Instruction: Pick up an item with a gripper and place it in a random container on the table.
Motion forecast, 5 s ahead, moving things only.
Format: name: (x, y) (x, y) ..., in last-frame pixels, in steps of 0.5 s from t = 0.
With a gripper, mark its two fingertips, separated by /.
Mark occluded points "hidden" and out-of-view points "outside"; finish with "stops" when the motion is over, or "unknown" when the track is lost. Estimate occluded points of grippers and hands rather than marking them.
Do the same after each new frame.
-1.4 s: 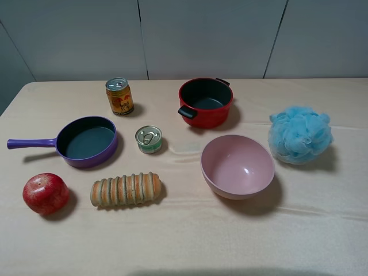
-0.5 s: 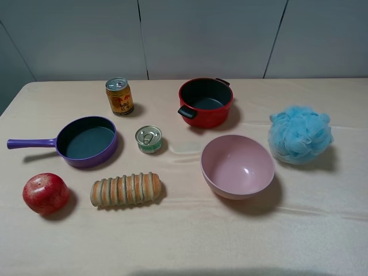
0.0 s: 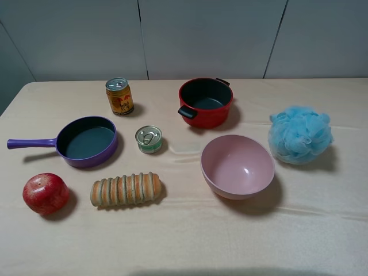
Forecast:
black robot gripper: outside outside outside outside outside outside (1, 103)/(2, 94) (10, 85)/(32, 78) (24, 80)/(49, 70) (39, 86)/(61, 77) (56, 90)/(76, 83)

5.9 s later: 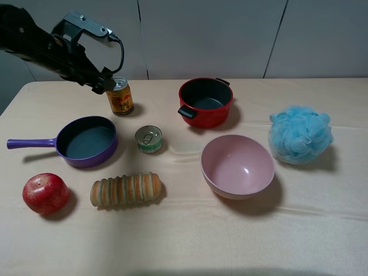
gold Red Bull can: (120, 96) (120, 96) (120, 96) (120, 96) (120, 96) (120, 96) (121, 96) (127, 89) (148, 71) (177, 69) (209, 82)
black robot gripper: (101, 92)/(114, 85) (111, 98)/(123, 89) (121, 104)/(132, 92) (124, 107)/(134, 94) (125, 105)/(132, 92) (126, 104)/(131, 91) (127, 103)/(131, 90) (132, 94)/(136, 81) (154, 74)/(159, 60) (185, 73)/(191, 57) (221, 88)/(227, 71)

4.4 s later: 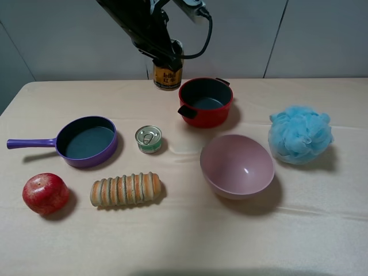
gold Red Bull can: (168, 65) (200, 78) (232, 91) (258, 108) (254, 138) (246, 151) (244, 154) (242, 155) (240, 159) (237, 164) (235, 166)
black robot gripper: (175, 69)/(181, 53) (211, 84)/(217, 67) (246, 99)/(253, 81) (273, 119)/(281, 99) (269, 151)/(277, 133) (262, 163)/(269, 146) (260, 165)/(267, 149) (259, 167)/(266, 150) (256, 168)/(268, 153) (252, 169)/(271, 156) (248, 168)/(270, 155)

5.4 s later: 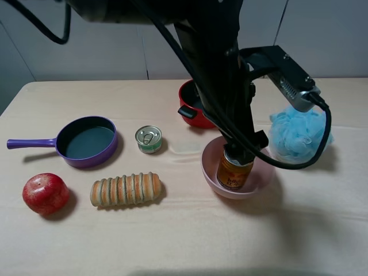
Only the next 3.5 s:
black robot gripper: (242, 162)/(265, 143) (200, 160)/(223, 138) (114, 166)/(128, 140) (51, 197)/(60, 185) (13, 243)/(35, 232) (0, 231)/(5, 222) outside outside

